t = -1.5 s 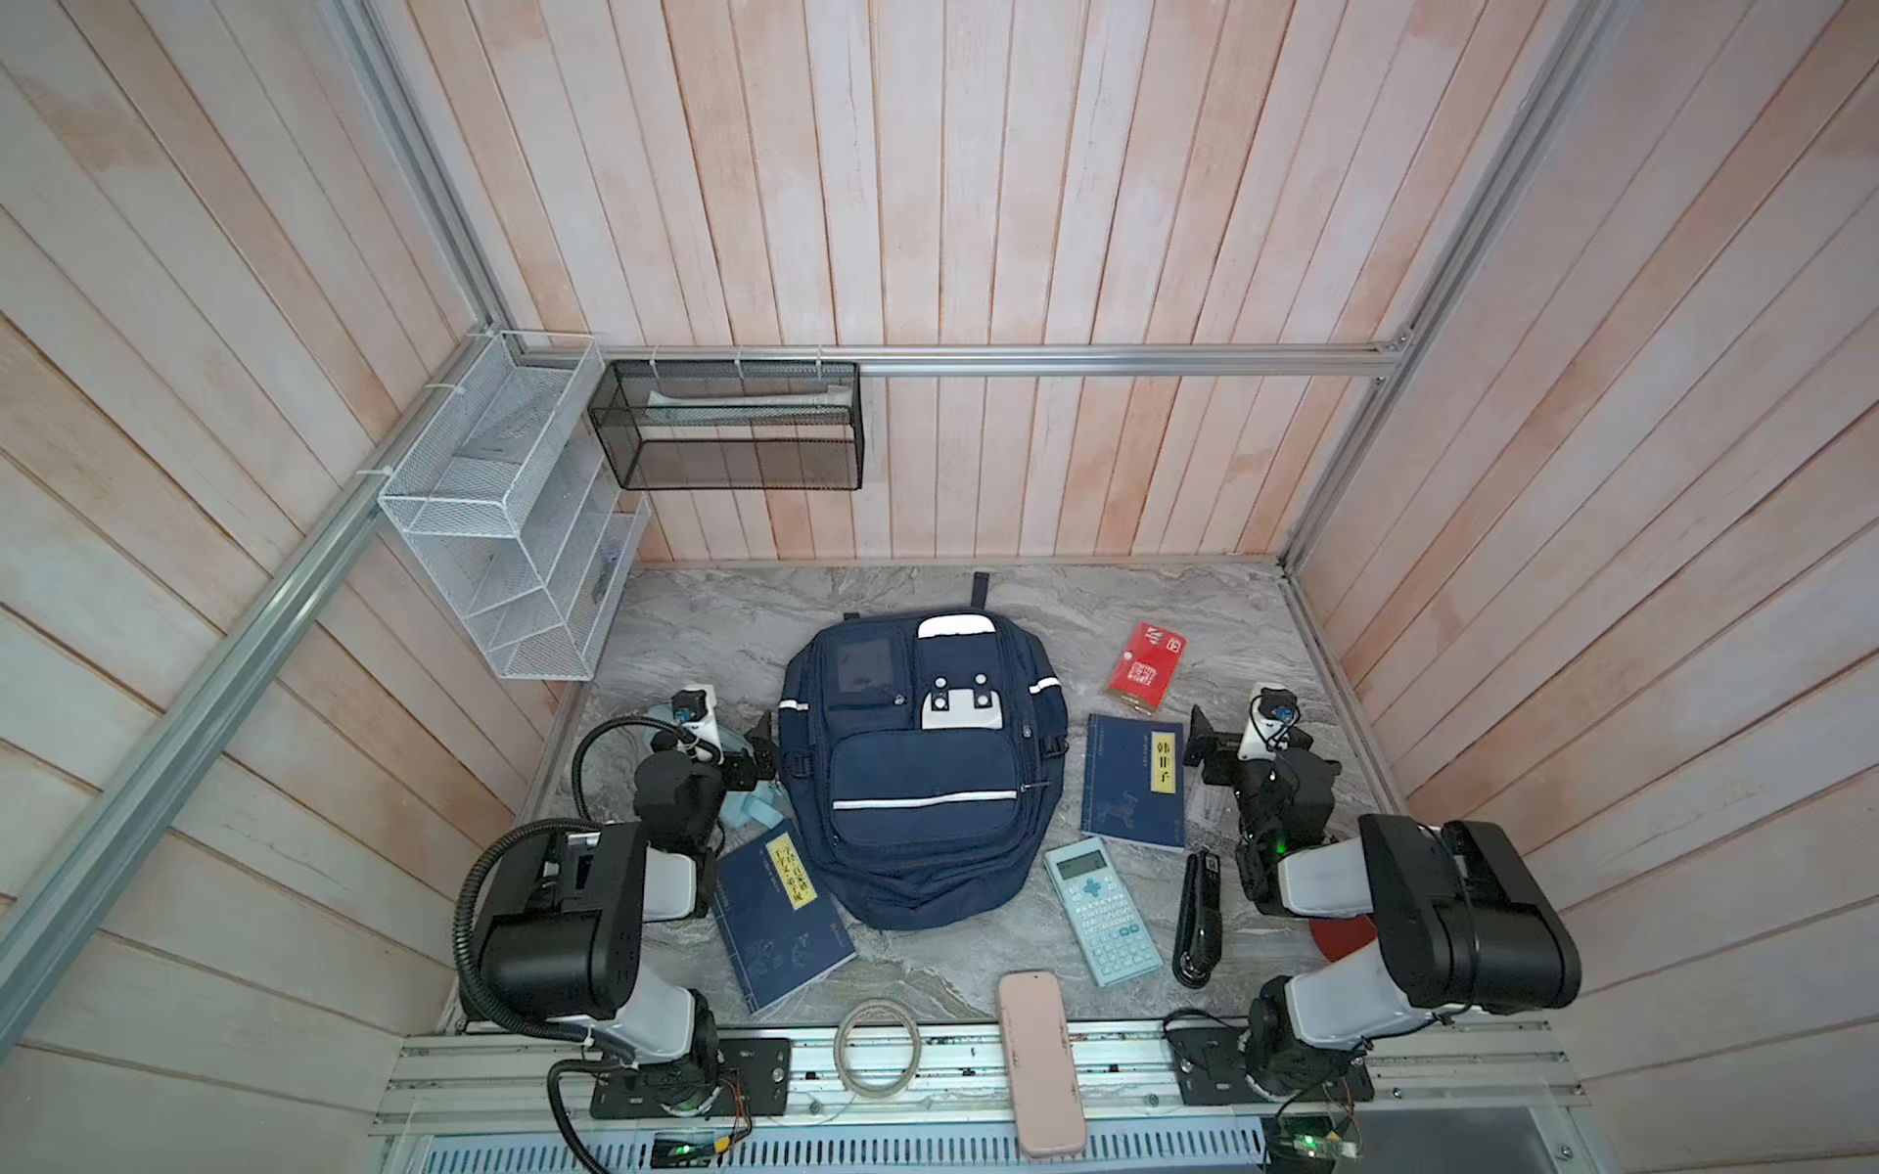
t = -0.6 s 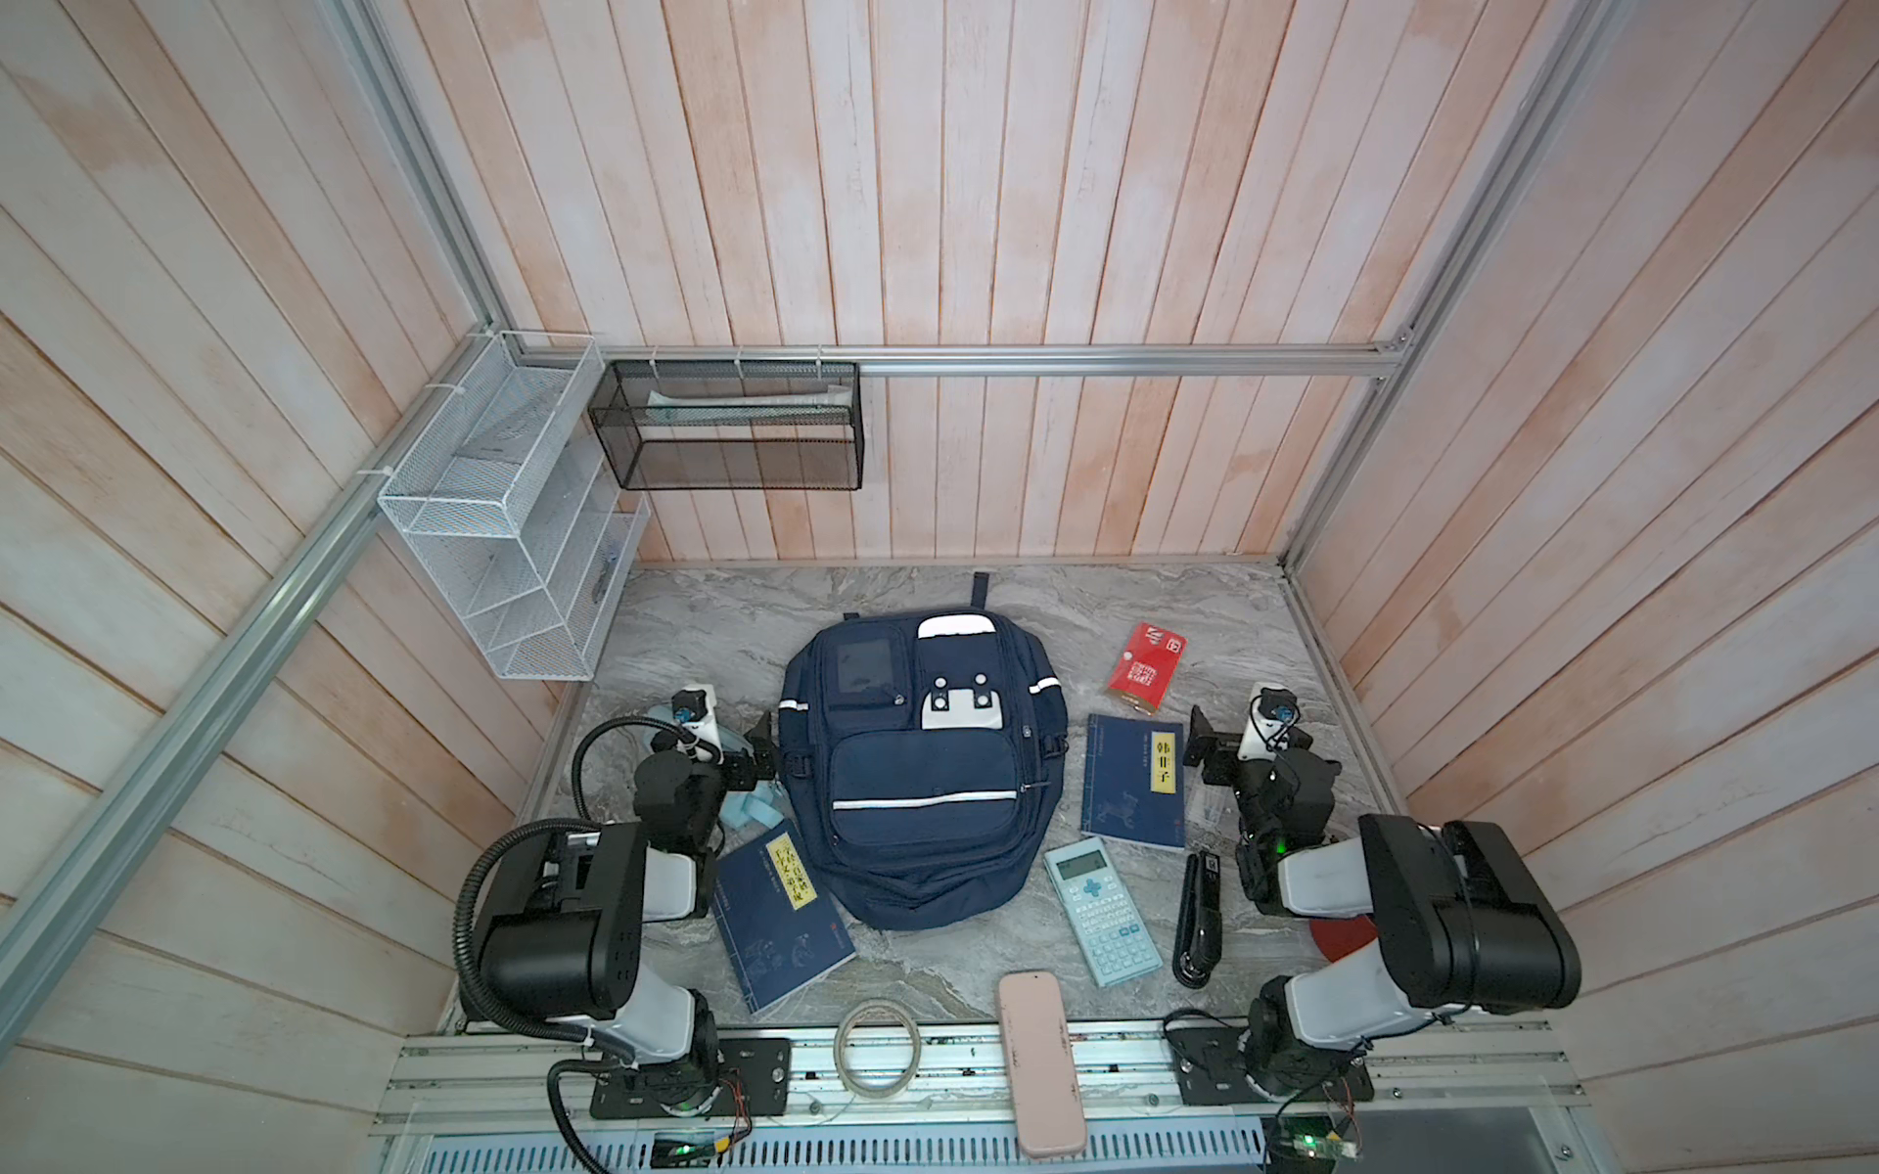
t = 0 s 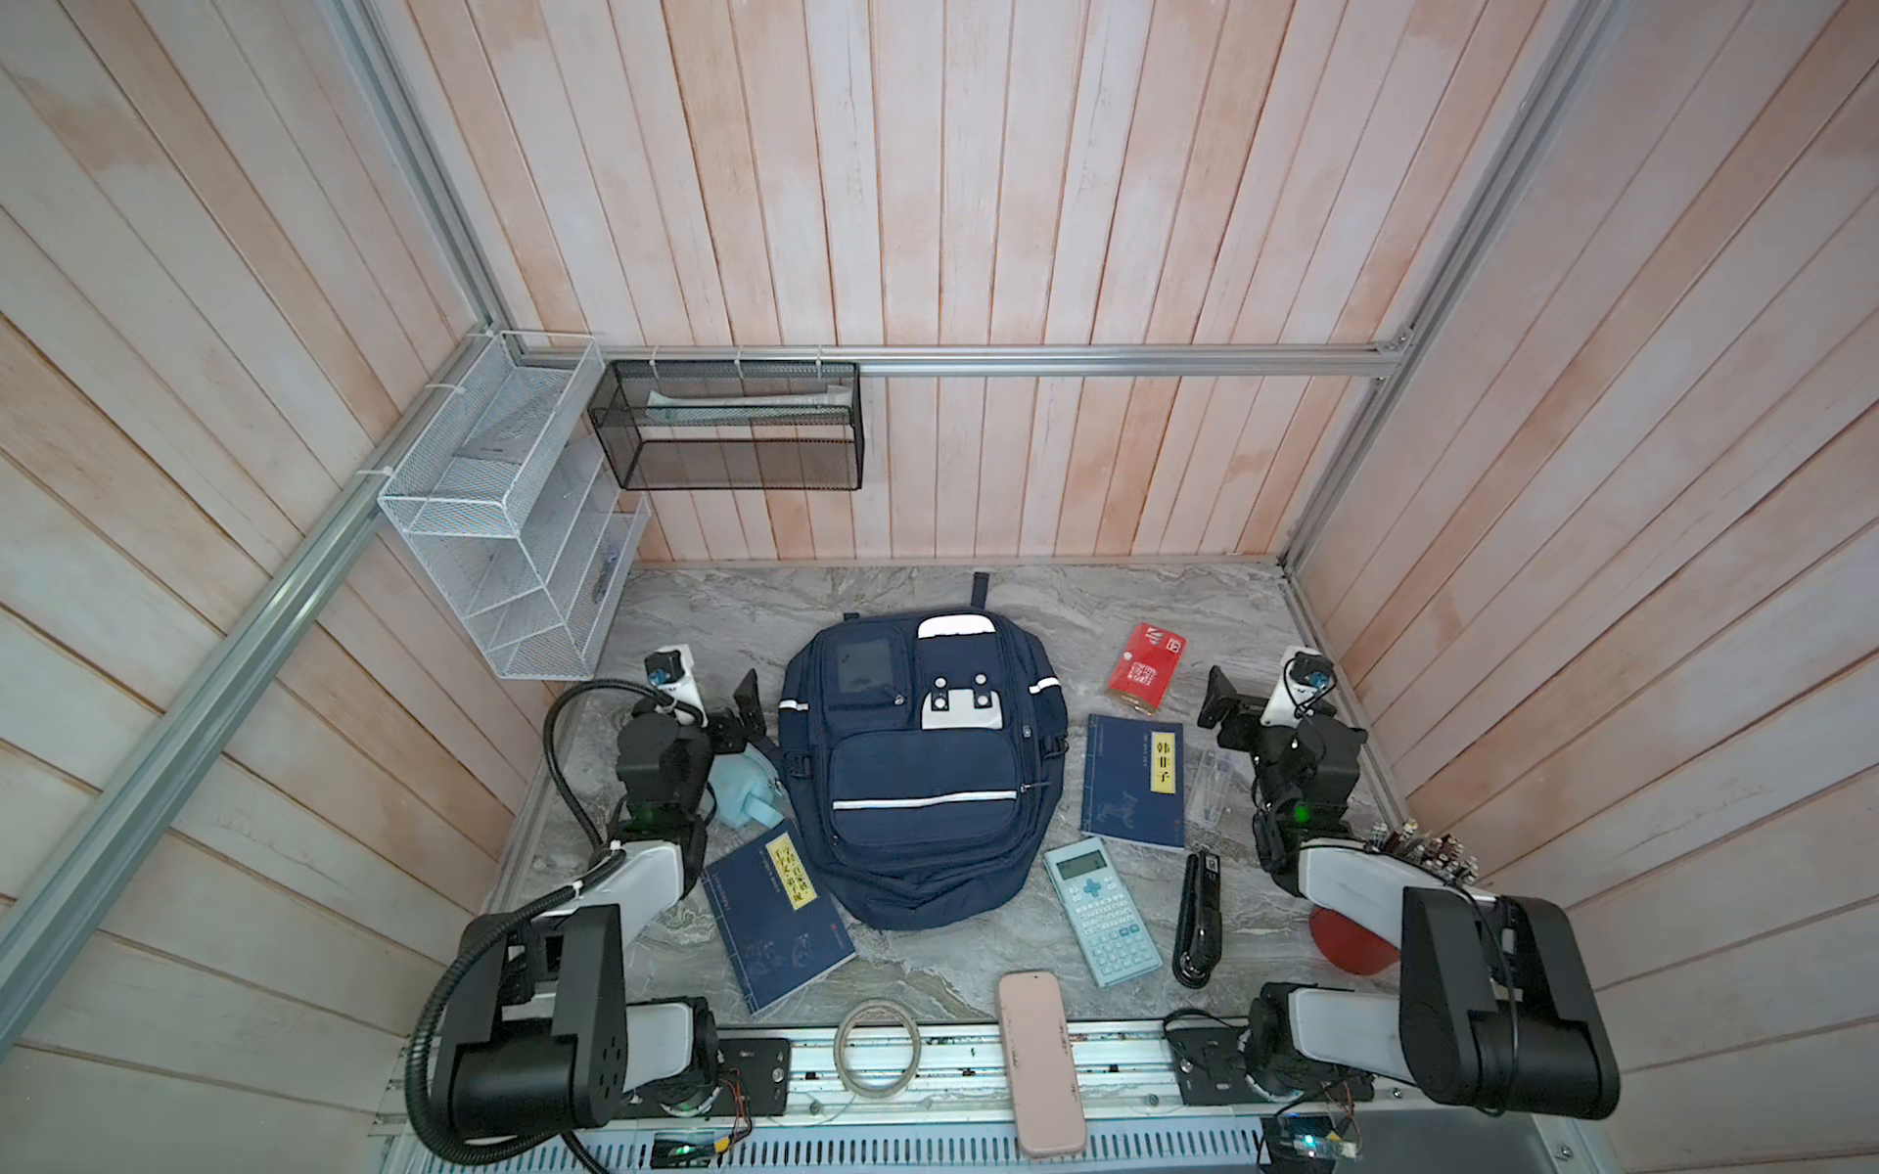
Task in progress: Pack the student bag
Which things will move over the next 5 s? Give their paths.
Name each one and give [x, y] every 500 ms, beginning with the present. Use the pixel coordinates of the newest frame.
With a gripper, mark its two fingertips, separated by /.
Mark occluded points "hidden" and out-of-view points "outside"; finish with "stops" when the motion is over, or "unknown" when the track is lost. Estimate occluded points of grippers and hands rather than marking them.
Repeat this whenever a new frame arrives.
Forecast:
navy backpack: [922, 763] [930, 756] [937, 749] [945, 743] [963, 730] [961, 716] [937, 709] [926, 707] [922, 703] [947, 668] [953, 655]
left gripper: [752, 669]/[760, 716] [808, 656]/[813, 695] [865, 644]/[866, 673] [922, 631]/[919, 652] [944, 719]/[943, 745] [937, 748]/[937, 768] [901, 683]/[901, 701] [900, 676]/[902, 700] [901, 763]/[902, 784] [891, 722]/[891, 740] [896, 689]/[898, 718]
right gripper: [1216, 666]/[1201, 719] [1169, 668]/[1160, 709] [1123, 670]/[1119, 700] [1077, 672]/[1077, 690] [1087, 670]/[1087, 687] [1087, 669]/[1087, 687] [1070, 690]/[1070, 708] [1063, 670]/[1063, 699] [1056, 640]/[1056, 660] [1075, 653]/[1075, 670] [1054, 706]/[1063, 728]

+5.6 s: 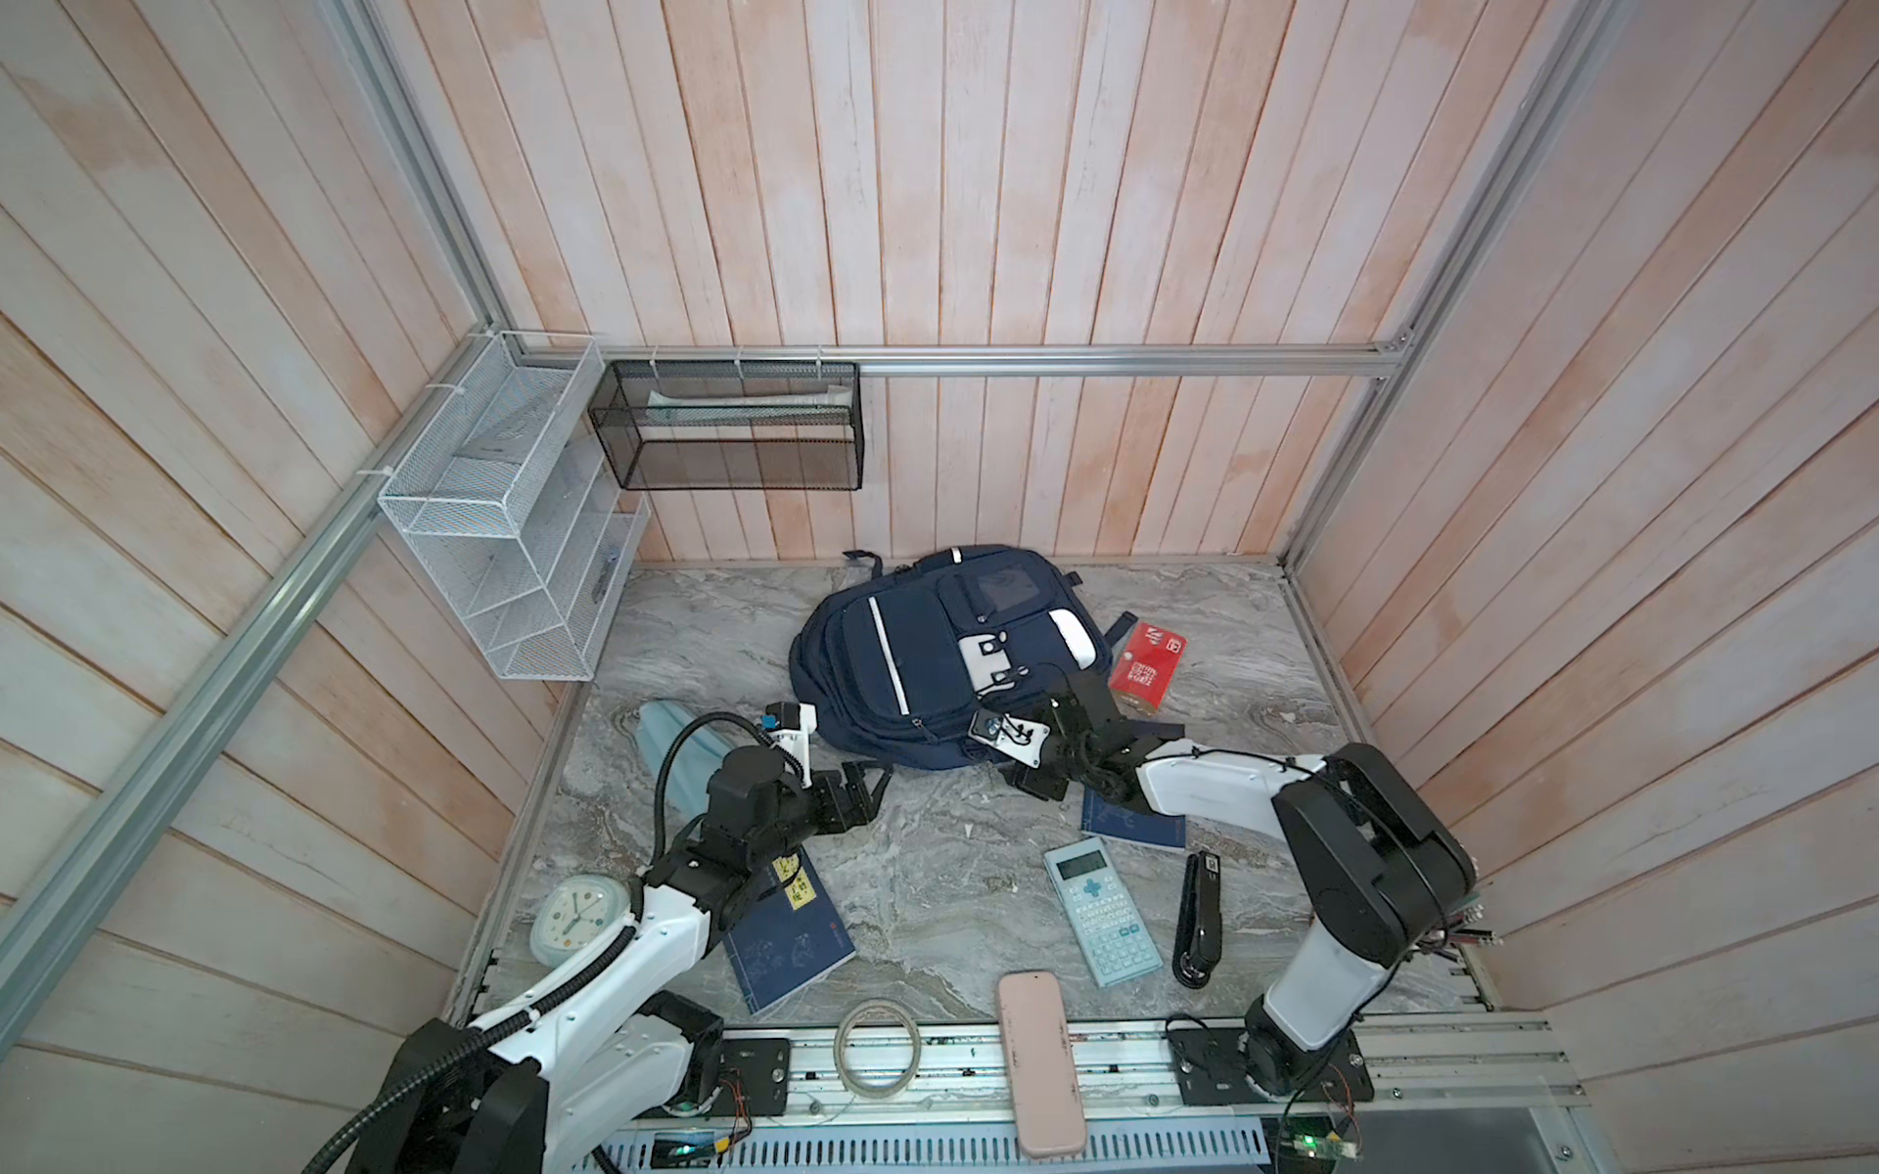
navy backpack: [945, 655] [940, 651] [932, 649] [927, 652] [927, 655] [931, 657] [928, 669] [931, 679] [939, 681] [912, 696] [904, 696]
left gripper: [890, 766]/[878, 807] [912, 799]/[891, 844] [954, 802]/[937, 845] [965, 759]/[961, 805] [938, 748]/[939, 788] [890, 748]/[893, 778] [870, 771]/[873, 797] [861, 782]/[865, 808] [819, 760]/[824, 784] [872, 803]/[873, 826] [901, 807]/[898, 831]
right gripper: [995, 751]/[1004, 772] [993, 742]/[1004, 761] [994, 731]/[1003, 748] [992, 731]/[1001, 748] [996, 735]/[1005, 753] [1007, 745]/[1016, 763] [991, 755]/[999, 772] [971, 776]/[977, 794] [987, 785]/[996, 803] [1007, 741]/[1013, 758] [945, 801]/[951, 816]

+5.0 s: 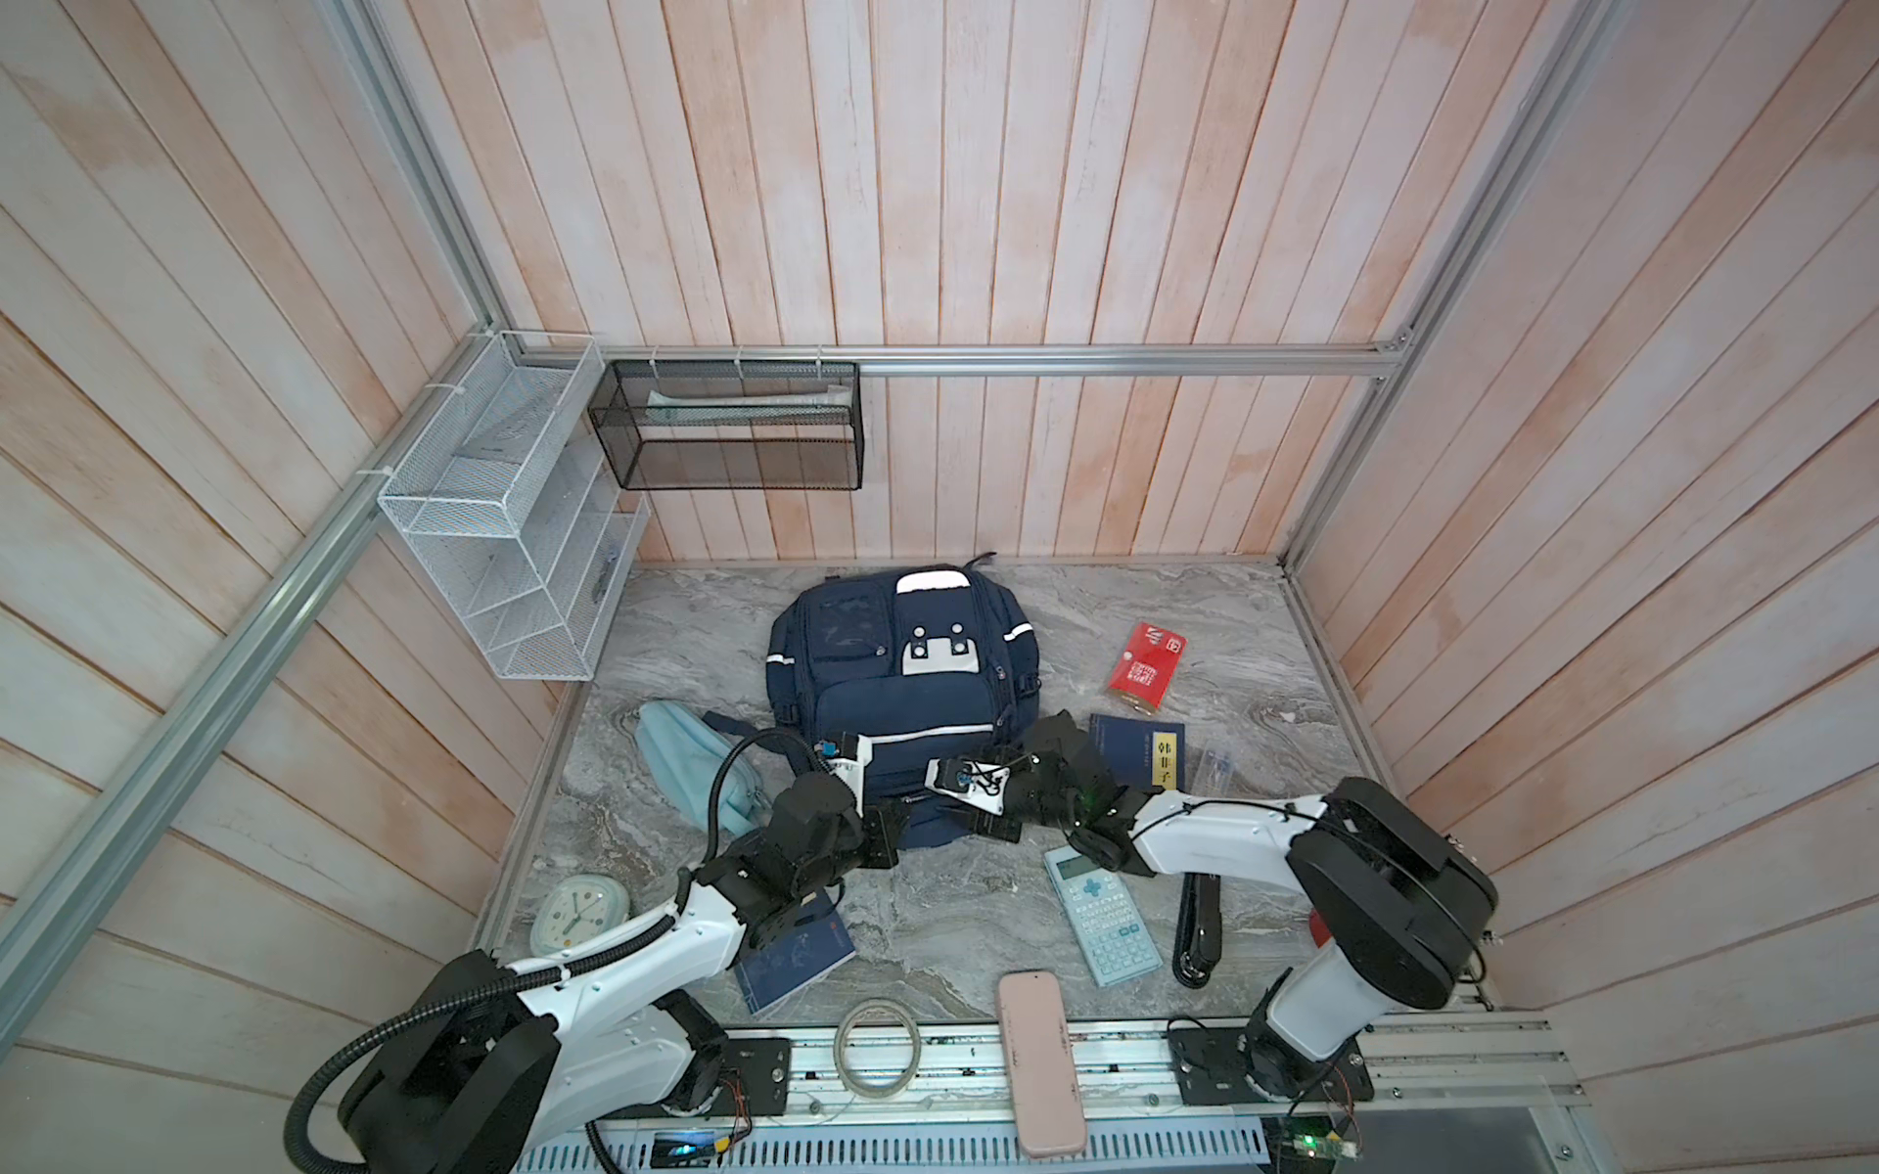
left gripper: [901, 807]/[898, 831] [874, 786]/[872, 811] [819, 748]/[822, 778] [835, 760]/[838, 788] [859, 766]/[862, 792] [911, 749]/[913, 777] [964, 732]/[964, 761] [1015, 729]/[1015, 757] [1066, 745]/[1064, 770] [1116, 762]/[1114, 784] [1135, 769]/[1130, 790]
right gripper: [945, 801]/[951, 816] [959, 796]/[968, 812] [1030, 769]/[1039, 787] [972, 790]/[982, 808] [935, 801]/[946, 819] [983, 771]/[992, 793] [1031, 740]/[1038, 767] [1075, 724]/[1080, 752] [1111, 729]/[1114, 753] [1148, 735]/[1149, 754] [1164, 732]/[1164, 748]

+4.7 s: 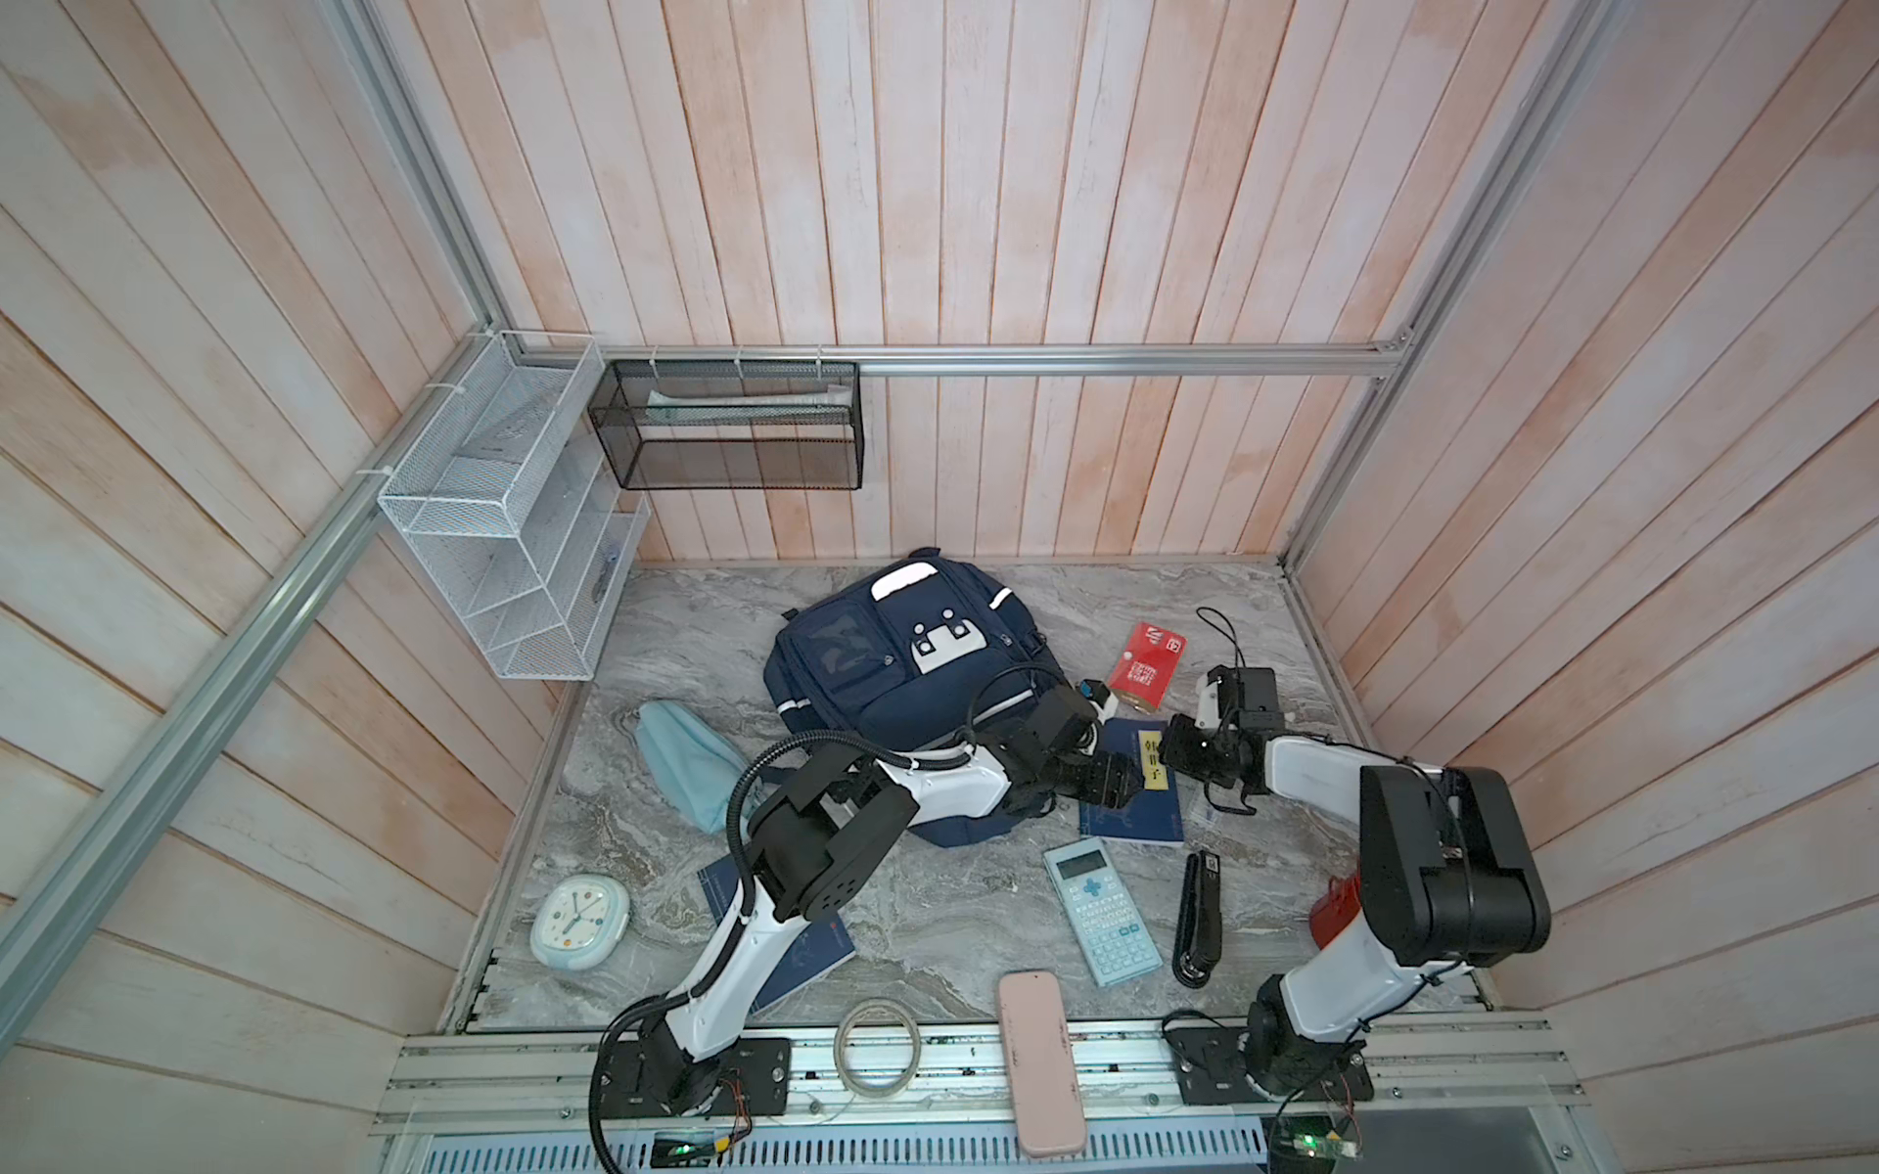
blue notebook with yellow label: [1133, 781] [1130, 771] [1125, 755] [1112, 728] [1094, 728] [1086, 734] [1077, 743] [1074, 752] [1111, 742] [1137, 739] [1126, 752]
left gripper: [1136, 769]/[1133, 790] [1131, 768]/[1125, 788] [1097, 758]/[1089, 773] [1078, 747]/[1069, 762] [1082, 731]/[1076, 745] [1066, 730]/[1060, 742] [1063, 722]/[1057, 734] [1061, 730]/[1055, 742] [1022, 715]/[1013, 735] [995, 746]/[983, 771] [1003, 749]/[991, 769]
right gripper: [1163, 737]/[1163, 754] [1165, 727]/[1165, 742] [1160, 711]/[1163, 729] [1152, 681]/[1164, 713] [1130, 681]/[1145, 713] [1127, 682]/[1138, 707] [1115, 691]/[1126, 708] [1098, 707]/[1104, 721] [1132, 706]/[1137, 719] [1161, 704]/[1165, 719] [1150, 717]/[1153, 730]

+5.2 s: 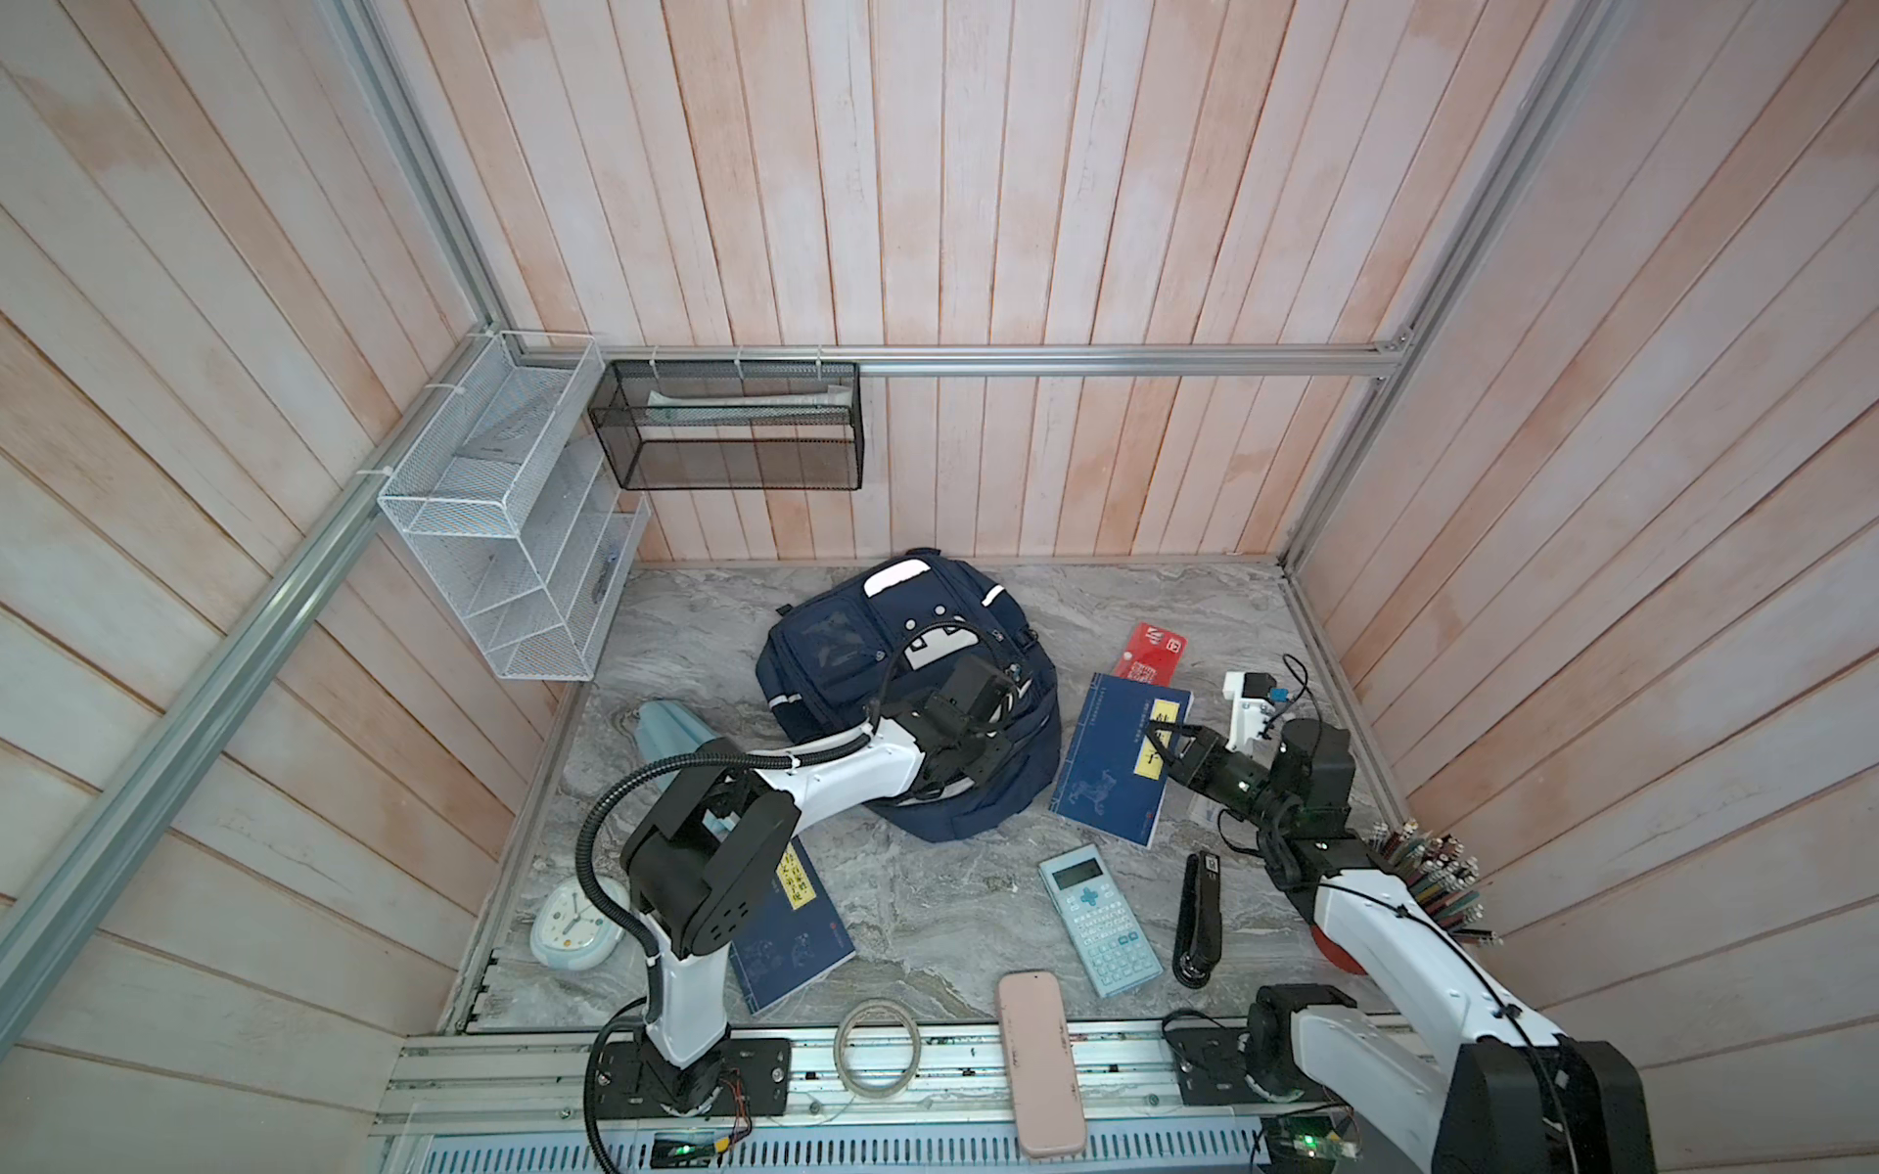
blue notebook with yellow label: [1122, 757] [1052, 741] [1001, 699] hidden hidden hidden hidden hidden hidden hidden hidden
blue notebook with yellow label: [775, 916] [775, 916] [775, 916] [775, 916] [775, 916] [775, 916] [775, 916] [782, 909] [794, 899] [802, 890] [835, 851]
left gripper: [1007, 740]/[995, 757] [1002, 671]/[994, 688] [989, 661]/[981, 679] [975, 650]/[966, 668] [976, 658]/[967, 676] [933, 707]/[931, 733] [856, 790]/[860, 819] [818, 839]/[823, 863] [806, 858]/[810, 878] [796, 867]/[799, 884] [824, 833]/[827, 848]
right gripper: [1145, 722]/[1148, 734] [1083, 713]/[1086, 725] [1025, 674]/[1028, 688] [1000, 666]/[1003, 681] [1019, 693]/[1026, 718] [995, 750]/[1008, 786] [911, 803]/[938, 836] [859, 831]/[889, 856] [832, 845]/[853, 864] [825, 847]/[835, 860] [866, 812]/[872, 824]

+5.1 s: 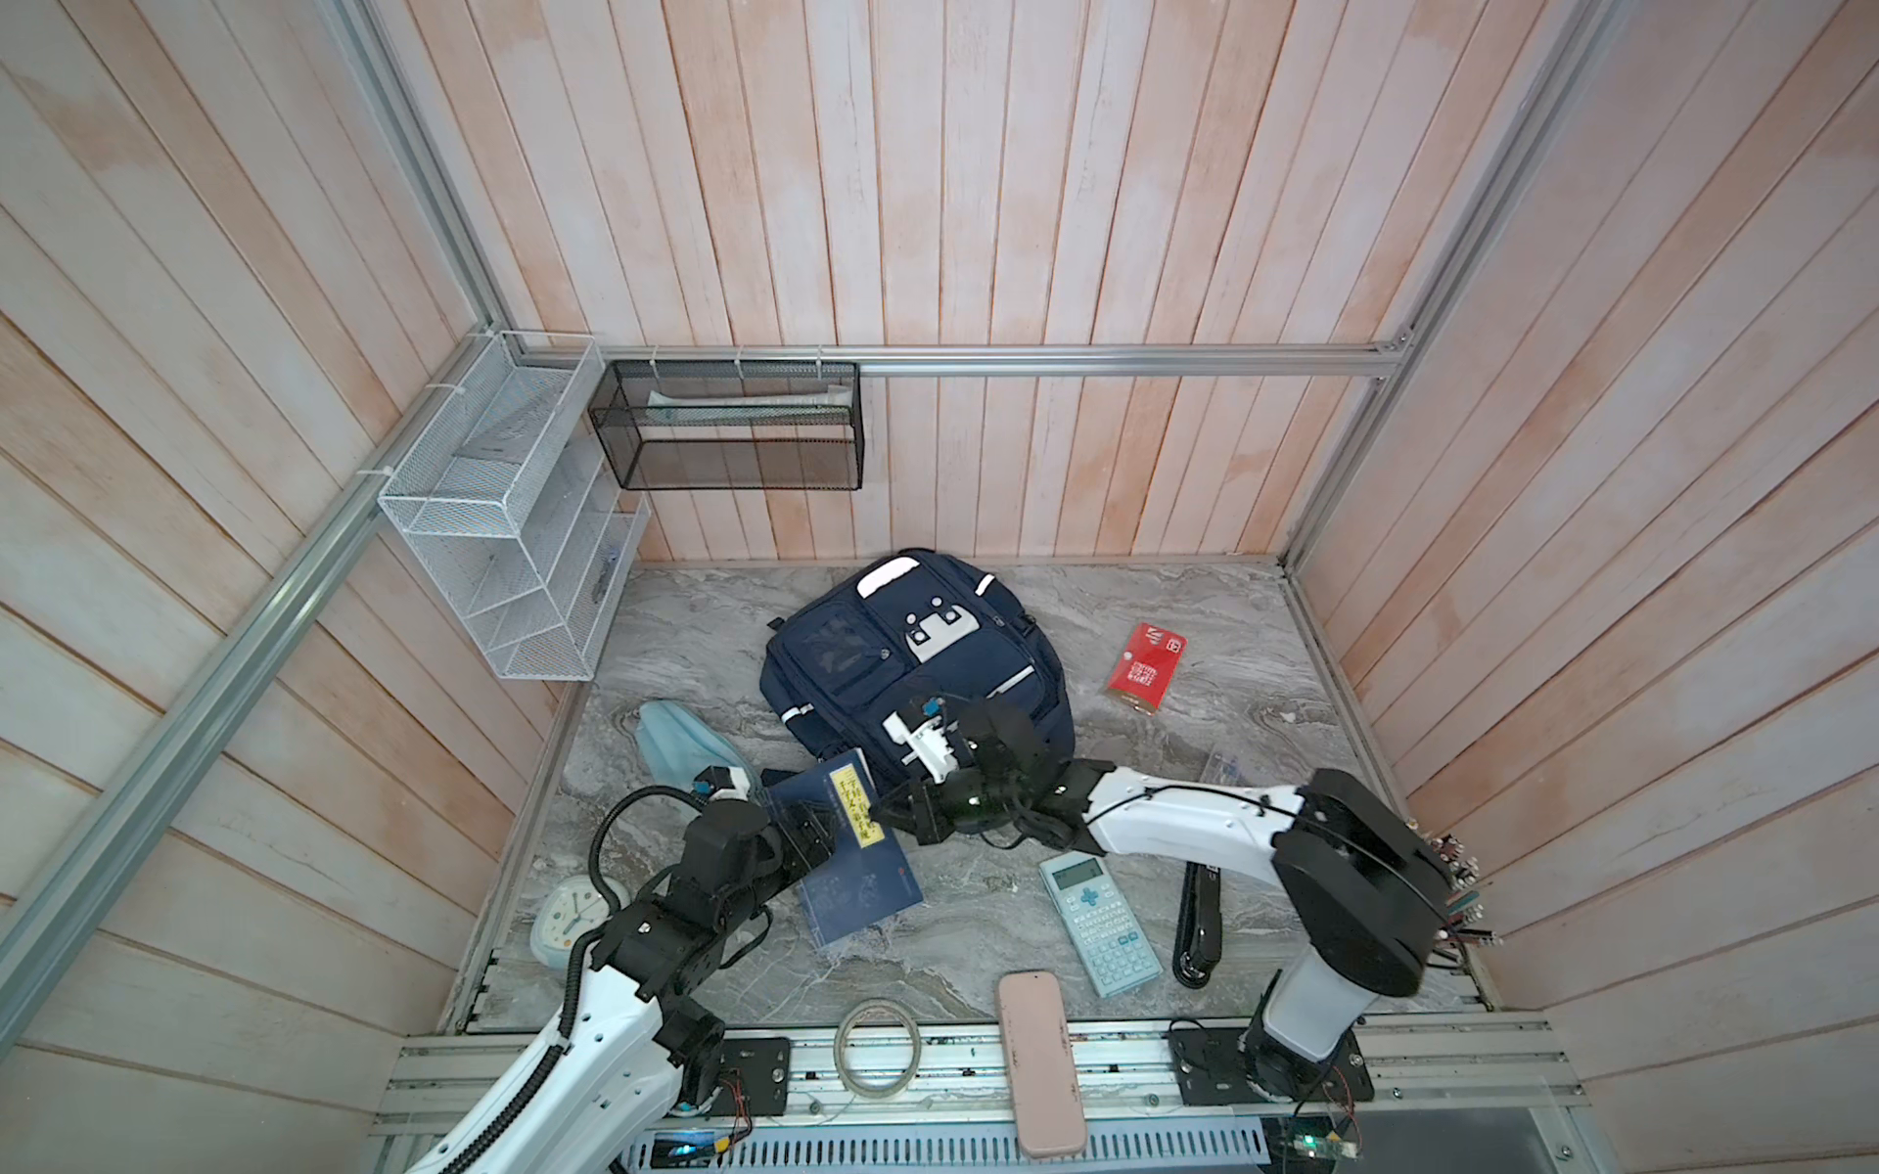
blue notebook with yellow label: [840, 845] [916, 766] [945, 769] [1027, 761] [1154, 735] [1157, 742] [1097, 759] [1007, 707] hidden hidden hidden
left gripper: [828, 828]/[831, 842] [901, 734]/[898, 745] [932, 737]/[927, 750] [963, 734]/[955, 752] [990, 723]/[979, 749] [1020, 738]/[1008, 759] [1019, 696]/[1007, 716] [1008, 648]/[999, 668] [997, 645]/[988, 663] [1006, 663]/[997, 685] [997, 683]/[988, 713]
right gripper: [872, 807]/[878, 819] [960, 737]/[963, 748] [975, 746]/[978, 758] [1049, 746]/[1052, 757] [1172, 729]/[1175, 741] [1172, 736]/[1175, 748] [1117, 750]/[1120, 762] [1029, 697]/[1032, 709] [1004, 692]/[1008, 708] [1023, 716]/[1035, 744] [1015, 785]/[1026, 824]

